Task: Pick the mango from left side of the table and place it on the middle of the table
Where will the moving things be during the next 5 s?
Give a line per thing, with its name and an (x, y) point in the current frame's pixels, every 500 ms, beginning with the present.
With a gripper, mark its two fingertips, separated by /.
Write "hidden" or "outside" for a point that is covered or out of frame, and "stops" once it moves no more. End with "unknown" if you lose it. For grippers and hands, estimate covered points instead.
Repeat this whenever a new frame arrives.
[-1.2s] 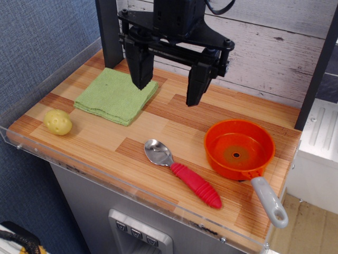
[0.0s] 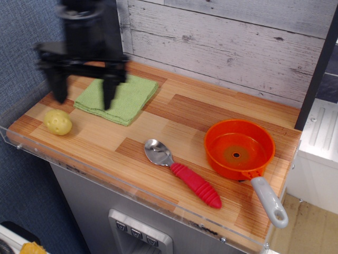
yellow toy mango: (58, 122) (58, 122) (58, 122) (56, 123) (49, 123) (41, 120) (49, 107) (88, 88) (133, 78) (175, 81) (189, 88)
black gripper: (61, 103)/(107, 109) (31, 114)/(74, 115) (33, 123)/(74, 121) (31, 126)/(71, 124) (31, 130)/(65, 127) (26, 128)/(58, 126) (33, 115)/(67, 113) (72, 96)/(105, 96) (117, 85)/(149, 85) (160, 88)/(190, 87) (175, 95)/(203, 93)

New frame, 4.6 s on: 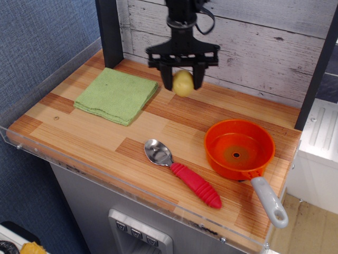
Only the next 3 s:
yellow toy mango: (183, 83) (191, 89) (195, 92) (196, 92) (197, 92) stops
black gripper: (168, 90)/(198, 89) (177, 96)/(205, 95) (180, 95)/(209, 94) (177, 85)/(209, 84) (173, 75)/(210, 75) (172, 67)/(213, 68) (181, 65)/(231, 71)

